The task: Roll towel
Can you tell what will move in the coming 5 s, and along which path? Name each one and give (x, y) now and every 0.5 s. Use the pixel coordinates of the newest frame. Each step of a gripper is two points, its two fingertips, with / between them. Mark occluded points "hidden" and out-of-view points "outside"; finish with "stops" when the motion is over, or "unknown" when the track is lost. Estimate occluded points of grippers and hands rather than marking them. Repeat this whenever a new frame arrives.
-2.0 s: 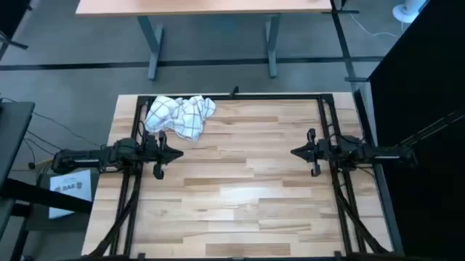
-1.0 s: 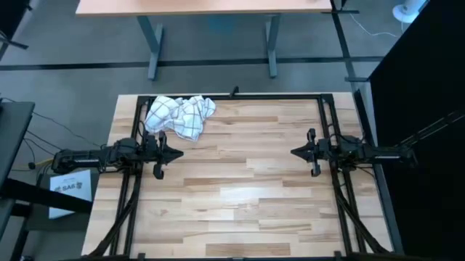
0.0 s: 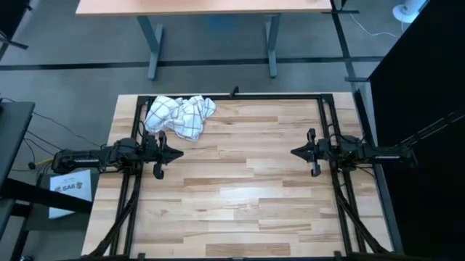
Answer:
white checked towel: (180, 116) (180, 116) (180, 116) (180, 116) (180, 116) (181, 117) (182, 118) (184, 119) (192, 127) (199, 134) (201, 135)
left gripper: (183, 154)/(183, 152) (170, 127)/(170, 125) (171, 115)/(172, 112) (179, 122)/(181, 115) (176, 132)/(178, 121) (176, 129)/(178, 122) (182, 126)/(183, 120) (187, 122)/(188, 119) (194, 117)/(195, 115) (199, 114)/(200, 112) (201, 114)/(202, 112)
right gripper: (291, 151)/(291, 152) (291, 149)/(291, 151) (291, 145)/(291, 146) (291, 138)/(291, 139) (291, 137)/(291, 139) (292, 133)/(292, 135) (293, 133)/(293, 135) (295, 132)/(295, 134) (286, 135)/(286, 137) (267, 135)/(266, 139) (246, 132)/(245, 140)

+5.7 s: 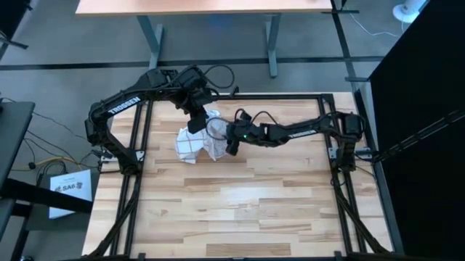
white checked towel: (203, 138) (204, 138) (206, 141) (213, 144) (214, 143) (213, 141) (213, 138) (217, 136) (218, 137) (217, 139) (217, 143)
left gripper: (204, 115)/(205, 112) (200, 118)/(207, 114) (201, 148)/(206, 140) (204, 178)/(210, 169) (209, 178)/(215, 170) (210, 166)/(213, 161) (211, 154)/(212, 152) (207, 150)/(210, 146) (207, 160)/(212, 150) (212, 166)/(215, 157) (204, 157)/(206, 151)
right gripper: (217, 128)/(215, 140) (220, 128)/(219, 138) (224, 126)/(225, 132) (235, 117)/(235, 120) (232, 112)/(232, 115) (232, 114)/(232, 117) (233, 114)/(233, 117) (238, 107)/(238, 110) (241, 105)/(241, 108) (242, 107)/(242, 110) (242, 109)/(243, 112)

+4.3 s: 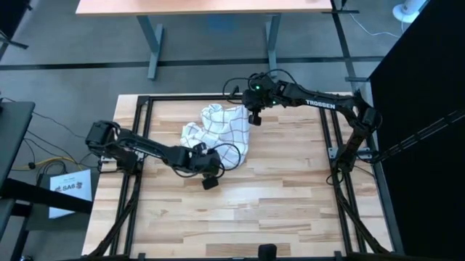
white checked towel: (217, 137) (217, 142) (216, 146) (216, 151) (215, 148) (215, 148) (215, 147) (217, 147) (230, 141) (235, 127) (231, 108)
left gripper: (215, 170)/(219, 159) (207, 161)/(209, 153) (199, 152)/(200, 147) (190, 144)/(191, 141) (189, 142)/(191, 135) (197, 159)/(200, 150) (203, 163)/(204, 157) (206, 159)/(206, 157) (188, 138)/(188, 136) (174, 120)/(174, 119) (155, 97)/(155, 95)
right gripper: (242, 106)/(242, 109) (242, 108)/(242, 111) (242, 111)/(243, 113) (243, 113)/(243, 115) (243, 113)/(243, 115) (243, 112)/(244, 114) (244, 111)/(245, 113) (246, 111)/(246, 113) (263, 93)/(264, 95) (293, 68)/(294, 70) (299, 61)/(300, 63)

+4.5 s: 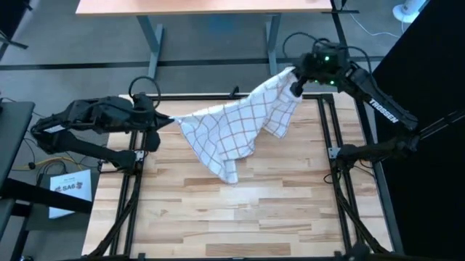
white checked towel: (235, 127) (231, 108) (227, 90) (232, 94) (238, 109) (235, 133) (241, 156) (240, 165) stops
left gripper: (174, 120)/(174, 119) (155, 97)/(155, 95) (136, 73)/(135, 71) (148, 87)/(148, 85) (177, 133)/(177, 130) (219, 183)/(219, 181) (242, 214)/(244, 210) (230, 208)/(235, 199) (209, 189)/(213, 179) (209, 175)/(212, 166) (207, 174)/(209, 168)
right gripper: (293, 68)/(294, 70) (299, 61)/(300, 63) (306, 53)/(307, 55) (294, 60)/(294, 62) (268, 67)/(269, 70) (256, 79)/(256, 81) (261, 98)/(262, 101) (267, 97)/(271, 103) (285, 99)/(288, 108) (276, 120)/(278, 129) (263, 139)/(265, 145)

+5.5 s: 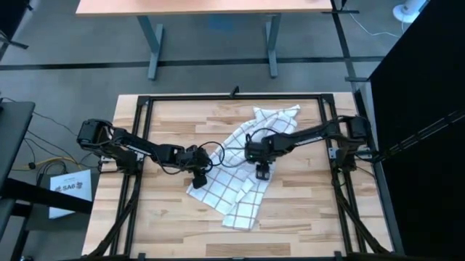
white checked towel: (244, 167) (245, 167) (245, 167) (250, 173) (256, 181) (257, 181) (264, 186) (267, 188) (264, 188) (260, 186) (250, 182)
left gripper: (206, 173)/(206, 170) (206, 173)/(206, 170) (207, 173)/(208, 170) (206, 171)/(207, 168) (223, 181)/(222, 172) (219, 177)/(220, 174) (217, 174)/(218, 172) (222, 174)/(223, 170) (238, 173)/(239, 165) (248, 162)/(249, 154) (240, 147)/(241, 143)
right gripper: (250, 158)/(251, 161) (262, 163)/(263, 170) (260, 163)/(261, 168) (264, 176)/(265, 179) (270, 178)/(273, 186) (272, 183)/(273, 186) (294, 208)/(296, 210) (295, 200)/(298, 205) (274, 170)/(277, 178) (272, 168)/(275, 176) (274, 172)/(277, 180)

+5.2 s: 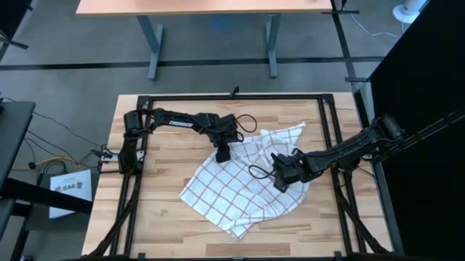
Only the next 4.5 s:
white checked towel: (246, 180) (236, 176) (236, 176) (238, 174) (238, 172) (236, 171) (236, 171) (234, 171) (228, 170) (225, 170)
left gripper: (237, 141)/(238, 139) (217, 144)/(217, 142) (218, 144)/(219, 142) (217, 143)/(217, 141) (214, 142)/(215, 139) (223, 140)/(224, 134) (223, 132)/(224, 129) (215, 125)/(216, 123) (209, 131)/(210, 126) (206, 136)/(208, 129)
right gripper: (275, 174)/(278, 182) (255, 141)/(256, 150) (246, 141)/(246, 146) (266, 133)/(267, 136) (275, 139)/(277, 145) (266, 158)/(267, 166) (261, 181)/(264, 187) (267, 194)/(270, 201) (264, 163)/(266, 170) (260, 137)/(262, 145)

